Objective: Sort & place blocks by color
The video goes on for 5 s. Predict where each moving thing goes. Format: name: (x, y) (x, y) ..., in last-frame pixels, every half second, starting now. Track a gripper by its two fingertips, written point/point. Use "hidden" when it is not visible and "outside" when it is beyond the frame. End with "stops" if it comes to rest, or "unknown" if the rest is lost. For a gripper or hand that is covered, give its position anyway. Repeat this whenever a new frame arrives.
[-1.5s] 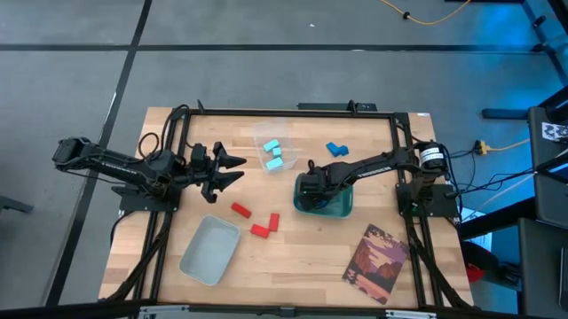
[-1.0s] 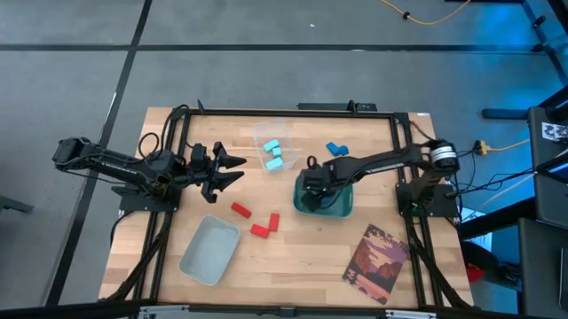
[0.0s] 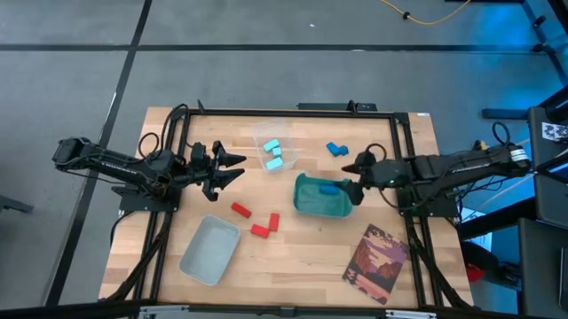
long blue block: (333, 149) (333, 149) (333, 149) (333, 149) (333, 149) (333, 149) hidden hidden hidden hidden (329, 171)
robot's right gripper: (334, 184)/(342, 170) (328, 181)/(332, 163) (327, 176)/(332, 160) (328, 143)/(343, 133) (328, 150)/(343, 142) (326, 156)/(340, 148) (327, 156)/(338, 150) (330, 155)/(335, 152) (330, 154)/(335, 151) (322, 150)/(327, 146) (325, 170)/(328, 163)

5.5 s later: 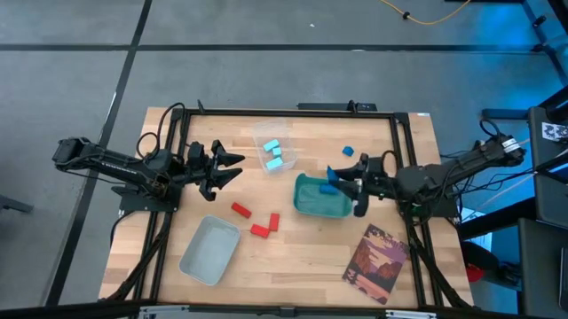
long blue block: (332, 175) (325, 178) (318, 181) hidden hidden hidden hidden hidden hidden (322, 200) (322, 200)
robot's right gripper: (329, 181)/(330, 174) (332, 180)/(333, 172) (317, 187)/(319, 179) (321, 202)/(323, 195) (319, 204)/(323, 198) (320, 205)/(324, 199) (320, 206)/(324, 198) (319, 207)/(325, 199) (318, 203)/(324, 189) (333, 185)/(339, 172) (343, 172)/(340, 156)

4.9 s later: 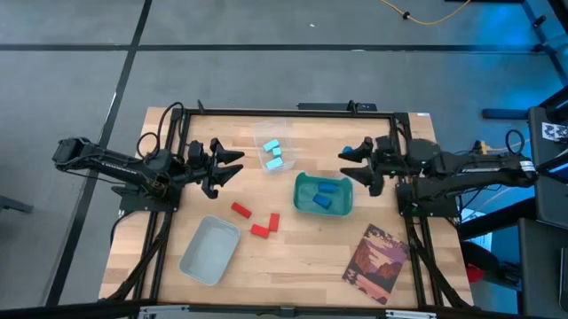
small blue cube: (348, 151) (348, 151) hidden hidden hidden hidden hidden (338, 150) (317, 162) (307, 181) (278, 205)
robot's left gripper: (244, 154)/(243, 165) (244, 154)/(243, 165) (244, 154)/(243, 166) (244, 154)/(243, 165) (244, 154)/(243, 166) (244, 154)/(243, 165) (244, 153)/(243, 164) (244, 153)/(243, 164) (246, 163)/(243, 175) (247, 168)/(243, 180) (247, 168)/(243, 180)
robot's right gripper: (340, 170)/(338, 157) (343, 173)/(340, 157) (341, 168)/(339, 153) (345, 154)/(356, 148) (343, 153)/(353, 145) (343, 159)/(352, 149) (347, 157)/(351, 152) (341, 155)/(346, 151) (310, 168)/(311, 164) (300, 189)/(300, 182) (286, 201)/(285, 194)

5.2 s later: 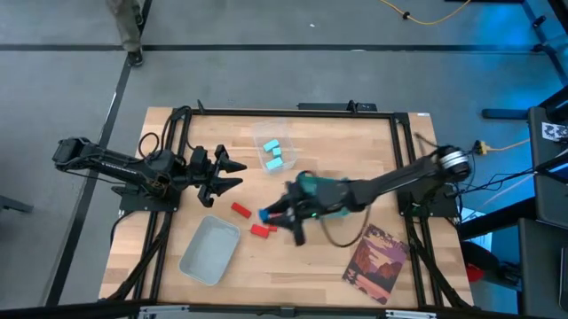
small blue cube: (264, 215) (244, 226) (224, 237) (226, 240) (228, 242) (230, 237) stops
gray plastic tray: (209, 250) (209, 250) (209, 250) (214, 254) (220, 256) (225, 254) stops
robot's left gripper: (247, 168)/(243, 180) (247, 168)/(243, 180) (247, 168)/(243, 180) (247, 168)/(243, 180) (247, 168)/(243, 180) (246, 168)/(243, 180) (245, 167)/(241, 179) (252, 170)/(251, 181) (258, 172)/(258, 184) (252, 194)/(249, 205) (251, 211)/(248, 221)
robot's right gripper: (264, 221)/(263, 213) (228, 244)/(228, 237) (222, 243)/(224, 236) (225, 244)/(226, 236) (226, 249)/(227, 234) (222, 249)/(223, 234) (270, 226)/(268, 211) (309, 213)/(309, 199) (312, 196)/(311, 183) stops

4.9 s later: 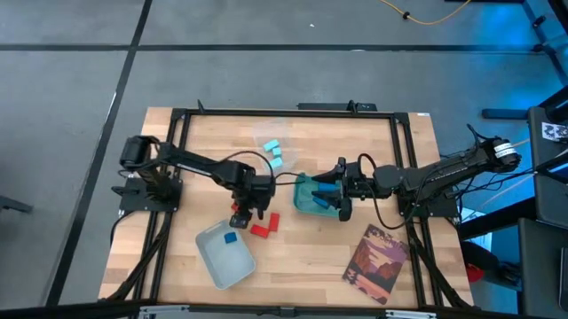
long red block: (240, 210) (240, 210) (240, 210) (240, 210) (240, 210) (240, 210) (240, 210) (240, 210) hidden (255, 181) (253, 191)
robot's left gripper: (252, 211)/(249, 221) (252, 211)/(248, 221) (251, 209)/(246, 220) (252, 207)/(247, 218) (251, 208)/(246, 218) (250, 208)/(246, 219) (250, 209)/(248, 214) (250, 209)/(249, 214) (254, 197)/(253, 202) (262, 170)/(262, 176) (254, 198)/(254, 204)

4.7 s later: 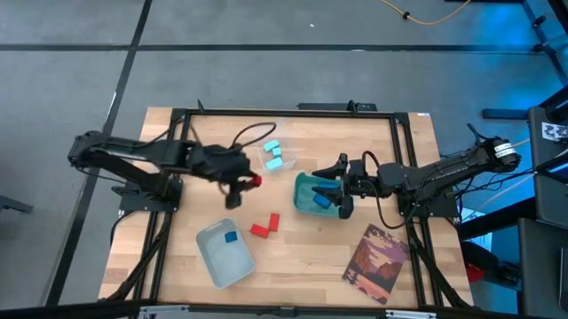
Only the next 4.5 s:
long red block: (255, 181) (251, 198) (250, 213) (257, 222) hidden hidden hidden (232, 261) stops
robot's left gripper: (259, 178)/(260, 184) (250, 209)/(250, 215) (258, 208)/(257, 215) (258, 220)/(257, 227) (233, 255)/(232, 261) (236, 258)/(235, 264) (236, 256)/(235, 265) (230, 237)/(230, 253) (233, 233)/(234, 251) (231, 231)/(232, 249)

